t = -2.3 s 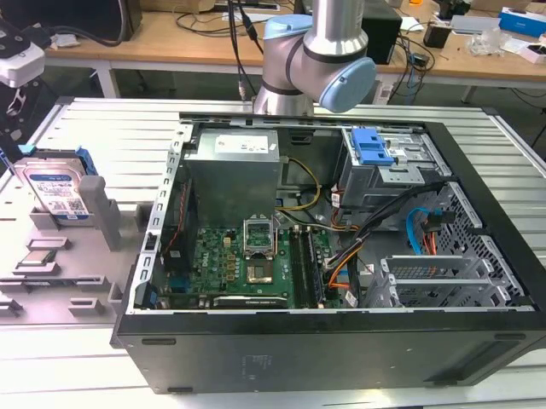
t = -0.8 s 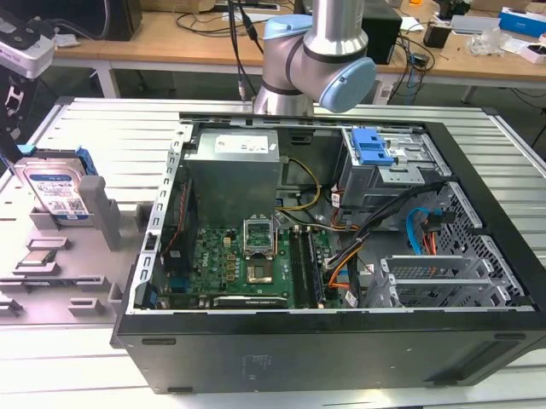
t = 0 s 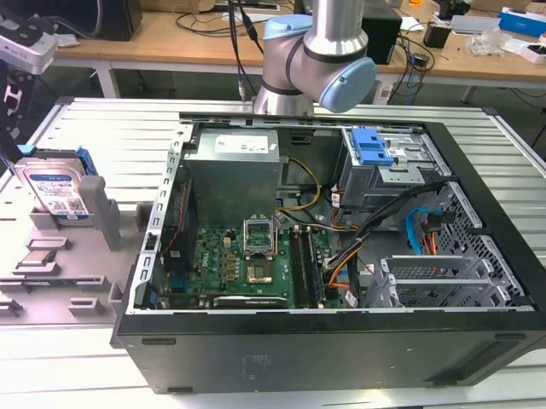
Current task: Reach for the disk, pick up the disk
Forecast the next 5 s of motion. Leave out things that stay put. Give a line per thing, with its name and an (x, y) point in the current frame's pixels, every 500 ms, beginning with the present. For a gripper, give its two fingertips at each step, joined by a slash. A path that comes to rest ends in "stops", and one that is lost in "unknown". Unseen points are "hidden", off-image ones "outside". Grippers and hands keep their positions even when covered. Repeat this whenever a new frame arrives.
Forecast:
black two-finger gripper: (18, 162)/(20, 155) (18, 162)/(19, 155) (18, 161)/(19, 155) (18, 161)/(19, 155) (18, 161)/(19, 155) (18, 161)/(19, 155) (18, 161)/(19, 155) (18, 161)/(19, 155) (18, 161)/(19, 155) (16, 162)/(20, 154) (8, 169)/(23, 149)

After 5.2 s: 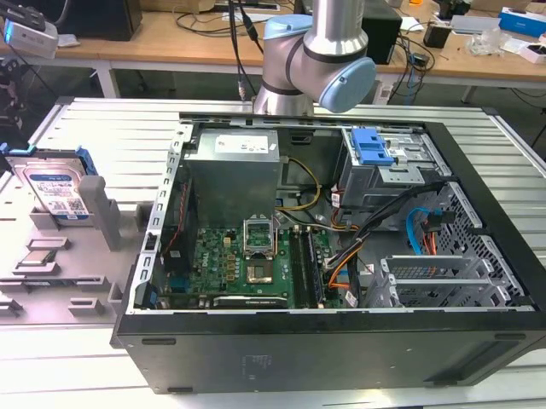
black two-finger gripper: (5, 172)/(25, 147) (5, 172)/(25, 147) (8, 165)/(28, 143) (13, 156)/(33, 136) (17, 150)/(37, 131) (20, 148)/(40, 129) (21, 149)/(41, 130) (23, 151)/(42, 133) (25, 154)/(44, 135) (27, 158)/(46, 140) (28, 161)/(47, 142)

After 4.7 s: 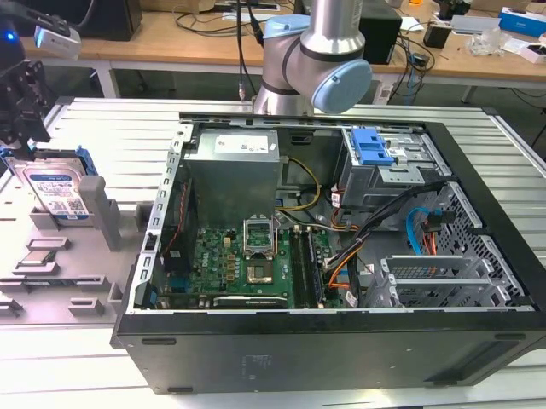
black two-finger gripper: (28, 160)/(47, 141) (29, 162)/(46, 143) (29, 164)/(45, 144) (30, 169)/(45, 149) (30, 174)/(44, 154) (32, 178)/(44, 158) (33, 179)/(44, 161) (34, 179)/(44, 163) stops

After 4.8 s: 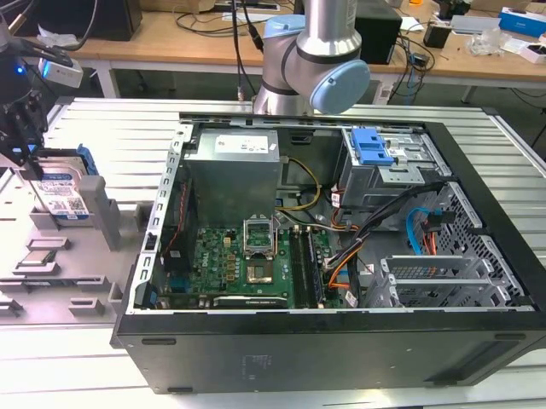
hard disk in blue caddy: (58, 187) (58, 187) (56, 182) (54, 175) (50, 168) (47, 162) (44, 155) (40, 148) (36, 141) (31, 133) (25, 120)
black two-finger gripper: (36, 180)/(44, 167) (36, 180)/(44, 167) (33, 176)/(41, 163) (29, 169)/(38, 156) (24, 161)/(33, 148) (20, 153)/(28, 141) (15, 146)/(24, 133) (11, 138)/(19, 125) (6, 130)/(15, 117) (3, 123)/(11, 110) outside

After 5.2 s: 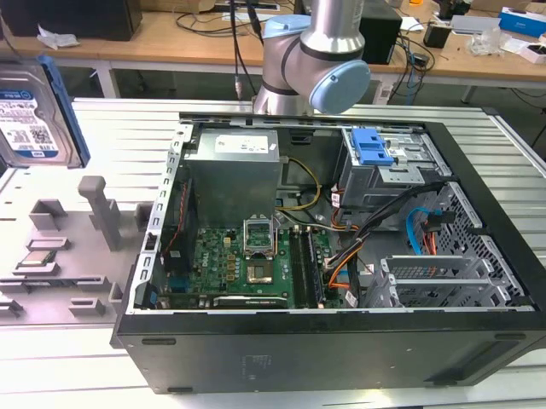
hard disk in blue caddy: (22, 115) (17, 102) (12, 88) (9, 72) (8, 62) (8, 51) (7, 40) (7, 30) (11, 29) (15, 29) (20, 28)

